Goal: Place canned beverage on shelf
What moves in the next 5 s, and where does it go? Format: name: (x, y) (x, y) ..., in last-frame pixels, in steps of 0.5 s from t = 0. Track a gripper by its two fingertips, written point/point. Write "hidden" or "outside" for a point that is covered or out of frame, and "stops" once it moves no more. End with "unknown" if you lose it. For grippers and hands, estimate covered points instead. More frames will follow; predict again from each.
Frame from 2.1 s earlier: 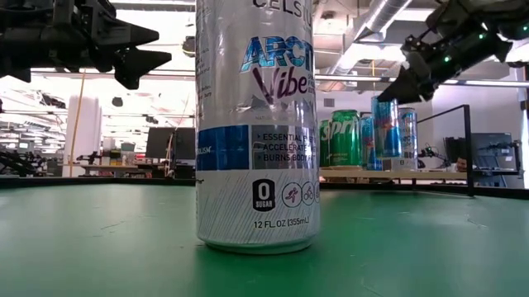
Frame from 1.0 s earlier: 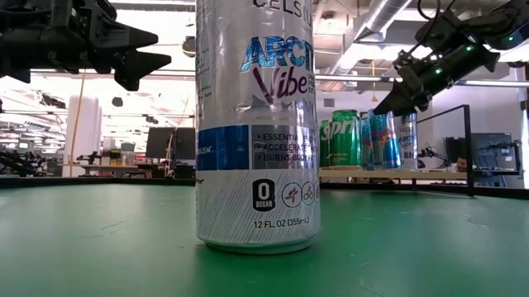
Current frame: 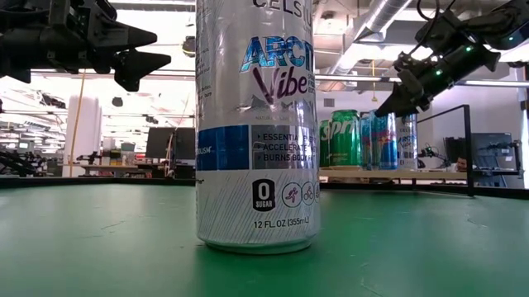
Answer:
silver Celsius Arctic Vibe can: (256, 97) (256, 97) (256, 97) (256, 97) (256, 97) (256, 97) (256, 98) (256, 99) (260, 94) (354, 72) (407, 91)
robot's left gripper: (170, 57)/(157, 38) (169, 56)/(156, 38) (169, 60)/(154, 41) (167, 69)/(152, 51) (165, 67)/(147, 46) (163, 70)/(142, 48) (159, 77)/(136, 55) (157, 82)/(134, 61) stops
robot's right gripper: (374, 114)/(381, 118) (377, 111)/(385, 115) (371, 79)/(380, 86) outside/(343, 31) outside outside outside outside/(202, 5) outside/(214, 9) outside/(294, 4) (394, 47)/(386, 64)

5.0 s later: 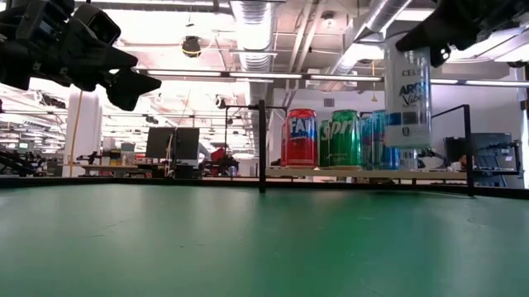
silver Celsius Arctic Vibe can: (407, 91) (419, 110) (431, 130) stops
robot's left gripper: (159, 82)/(137, 61) (159, 81)/(138, 62) (158, 80)/(134, 60) (157, 80)/(133, 59) (157, 80)/(133, 59) (156, 79)/(132, 58) (156, 78)/(130, 58) (158, 79)/(134, 60) (158, 79)/(134, 60) (152, 77)/(123, 57) (149, 83)/(119, 62)
robot's right gripper: (394, 47)/(386, 64) (410, 76)/(417, 81) (413, 100)/(427, 101) (413, 106)/(427, 109) (411, 106)/(431, 109) (404, 73)/(424, 80) (398, 72)/(420, 80) (401, 86)/(426, 86) (411, 87)/(439, 84) stops

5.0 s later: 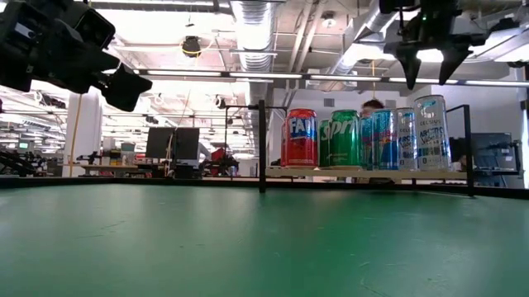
silver Celsius Arctic Vibe can: (433, 133) (433, 133) (433, 133) (433, 133) (433, 133) (433, 133) (432, 133) (426, 129) (424, 128) (424, 131) (424, 135)
robot's left gripper: (149, 83)/(119, 62) (147, 82)/(116, 62) (146, 80)/(113, 59) (147, 79)/(115, 57) (146, 79)/(113, 56) (146, 79)/(113, 57) (145, 81)/(113, 58) (146, 81)/(115, 57) (153, 64)/(124, 38) stops
robot's right gripper: (411, 89)/(442, 85) (416, 85)/(449, 78) (419, 93)/(455, 86) (417, 93)/(453, 86) (417, 108)/(452, 101) (412, 107)/(443, 101) (414, 108)/(436, 101) (411, 93)/(433, 91) (415, 98)/(434, 95) (415, 100)/(434, 97) (412, 107)/(430, 104)

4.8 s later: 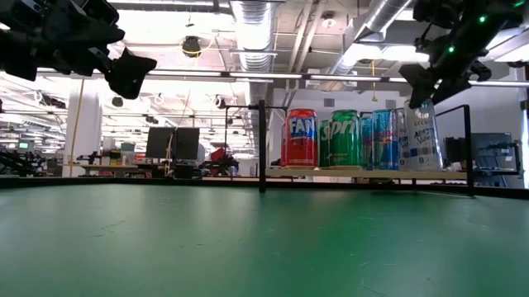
robot's left gripper: (154, 61)/(124, 35) (154, 64)/(125, 38) (154, 64)/(125, 37) (153, 64)/(124, 36) (167, 23)/outside (178, 47)/(160, 29) (173, 72)/(164, 54) (156, 76)/(154, 72) (142, 85)/(142, 85) stops
robot's right gripper: (412, 103)/(431, 101) (412, 107)/(431, 104) (410, 106)/(435, 103) (403, 83)/(426, 82) (381, 21)/(389, 40) (408, 31)/(404, 53) (405, 79)/(404, 84) (416, 104)/(416, 104) (414, 101)/(414, 101) stops

